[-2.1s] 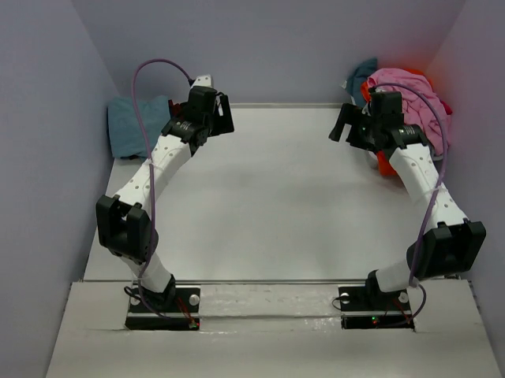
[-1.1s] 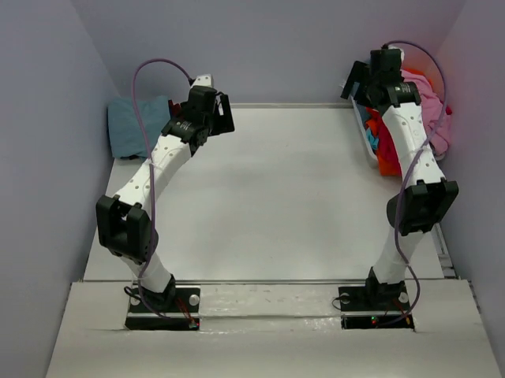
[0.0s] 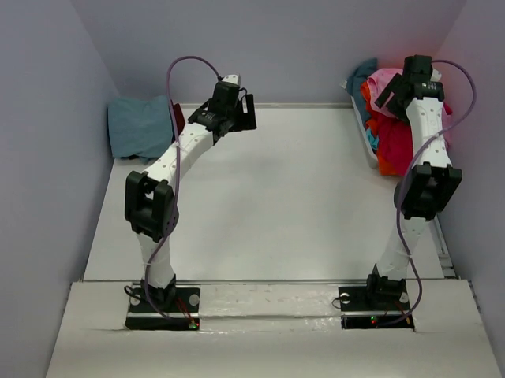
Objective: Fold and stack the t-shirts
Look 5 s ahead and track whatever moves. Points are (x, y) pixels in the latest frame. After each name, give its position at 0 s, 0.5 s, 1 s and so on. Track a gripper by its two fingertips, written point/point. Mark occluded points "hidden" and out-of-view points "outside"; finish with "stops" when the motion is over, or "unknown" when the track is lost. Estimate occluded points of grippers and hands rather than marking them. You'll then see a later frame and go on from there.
robot's left gripper: (230, 124)/(253, 122) (233, 125)/(256, 124) (233, 125)/(256, 124) (234, 117)/(257, 114) (233, 106)/(257, 103) (231, 106)/(255, 104) (233, 113)/(256, 113) (233, 114)/(256, 115) (231, 114)/(254, 115) (229, 103)/(253, 102) (226, 101)/(250, 99)
robot's right gripper: (385, 107)/(407, 122) (391, 112)/(402, 119) (394, 115)/(401, 119) (380, 127)/(392, 135) (372, 126)/(384, 135) (370, 124)/(382, 132) (365, 124)/(374, 133) (367, 119)/(377, 128) (367, 119)/(377, 128) (369, 113)/(379, 122) (366, 114)/(375, 123)

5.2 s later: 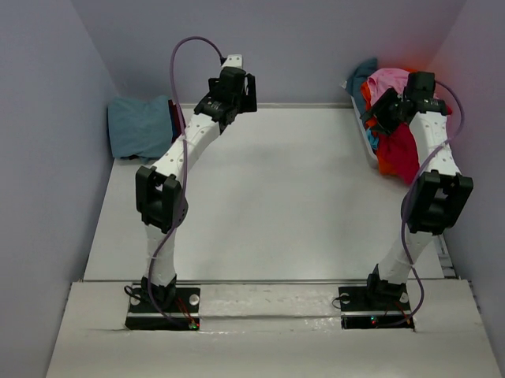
robot's left gripper: (226, 103)/(250, 102) (218, 107)/(241, 106) (212, 110)/(236, 109) (211, 109)/(235, 108) (211, 109)/(235, 108) (211, 107)/(235, 105) (211, 107)/(235, 106) (216, 97)/(239, 94) (235, 106)/(257, 105) (237, 114)/(259, 113) (237, 114)/(259, 113)
robot's right gripper: (362, 117)/(371, 126) (361, 114)/(370, 124) (359, 122)/(368, 131) (361, 122)/(370, 132) (362, 122)/(371, 131) (365, 119)/(375, 128) (368, 114)/(379, 123) (376, 108)/(389, 118) (390, 97)/(404, 109) (388, 104)/(402, 116) (390, 115)/(390, 115)

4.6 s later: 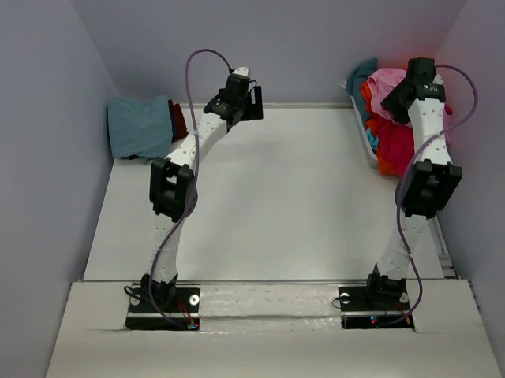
pink t-shirt: (413, 108) (411, 108) (402, 116) (390, 128) (355, 144) (267, 191) (272, 206) (273, 210) stops
robot's left gripper: (237, 114)/(259, 113) (236, 115)/(258, 114) (232, 122)/(255, 121) (226, 127)/(249, 126) (223, 133)/(247, 132) (215, 133)/(239, 131) (208, 139)/(232, 136) (203, 158)/(224, 154) (212, 188)/(232, 187) (216, 203)/(236, 202) (221, 202)/(241, 201)
robot's right gripper: (388, 108)/(399, 118) (386, 116)/(386, 116) (355, 112)/(355, 112) (329, 122)/(329, 122) (315, 123)/(315, 123) (281, 142)/(281, 142) (286, 155)/(286, 155) (281, 164)/(300, 160) (280, 182)/(304, 177) (278, 198)/(298, 194) (276, 195)/(281, 194)

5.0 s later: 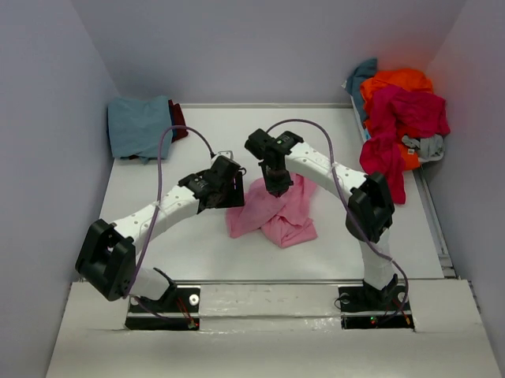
pink t-shirt: (273, 210) (273, 210) (273, 210) (273, 210) (277, 205) (291, 197) (308, 197) (316, 197) (317, 199) (320, 198) (327, 193)
robot's left gripper: (221, 202)/(241, 201) (222, 201)/(242, 200) (222, 201)/(242, 200) (222, 200)/(242, 199) (224, 197)/(244, 196) (234, 190)/(253, 189) (260, 194)/(277, 195) (286, 197)/(303, 200) (295, 201)/(312, 207) (296, 208)/(311, 215) (289, 201)/(305, 208)
robot's right gripper: (278, 194)/(279, 194) (275, 192)/(279, 191) (273, 196)/(282, 195) (276, 206)/(284, 204) (264, 171)/(264, 171) (299, 132)/(299, 132) (337, 141)/(337, 141) (348, 151)/(348, 151) (348, 154)/(348, 154) (353, 144)/(353, 144) (358, 137)/(358, 137)

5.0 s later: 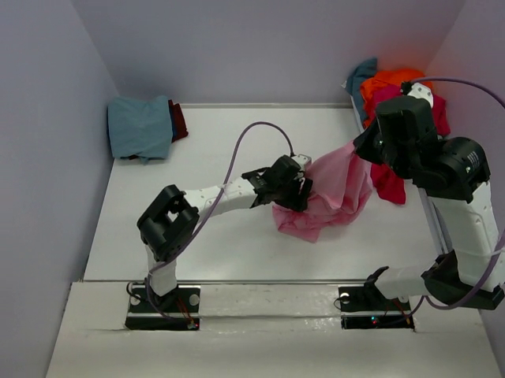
pink t-shirt: (327, 193) (330, 186) (321, 179) (292, 167) (252, 164) (259, 194) (266, 206) (264, 206) stops
robot's left gripper: (289, 200)/(306, 207) (302, 178)/(309, 180) (297, 184)/(297, 184) (264, 151)/(264, 151) (210, 126)/(210, 126) (226, 173)/(253, 172) (223, 176)/(249, 172) (212, 196)/(234, 189) (211, 198)/(231, 189) (207, 188)/(225, 179) (187, 203)/(207, 194)
robot's right gripper: (359, 137)/(359, 137) (365, 138)/(365, 138) (363, 140)/(363, 140) (355, 147)/(355, 147) (337, 150)/(337, 150) (318, 148)/(318, 148) (313, 149)/(313, 149) (321, 146)/(321, 146) (322, 148)/(322, 148) (323, 152)/(323, 152) (323, 151)/(323, 151)

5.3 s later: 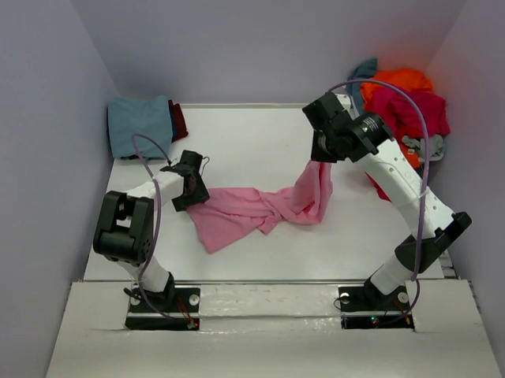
pink t-shirt: (261, 206) (261, 206) (258, 205) (258, 194) (258, 186) (251, 188) (244, 191) (242, 193) stops
robot's left gripper: (185, 208)/(202, 202) (187, 204)/(201, 199) (190, 204)/(190, 204) (179, 185)/(179, 185) (162, 181)/(162, 181) (144, 180)/(144, 180) (148, 161)/(148, 161) (163, 154)/(163, 154) (169, 156)/(169, 156) (177, 159)/(177, 159) (180, 157)/(180, 157)
robot's right gripper: (321, 154)/(321, 154) (322, 156)/(322, 156) (321, 157)/(321, 157) (332, 148)/(332, 148) (350, 127)/(350, 127) (376, 144)/(376, 144) (354, 139)/(354, 139) (314, 151)/(338, 155) (303, 201)/(319, 202) (280, 224)/(295, 223) (264, 212)/(279, 211)

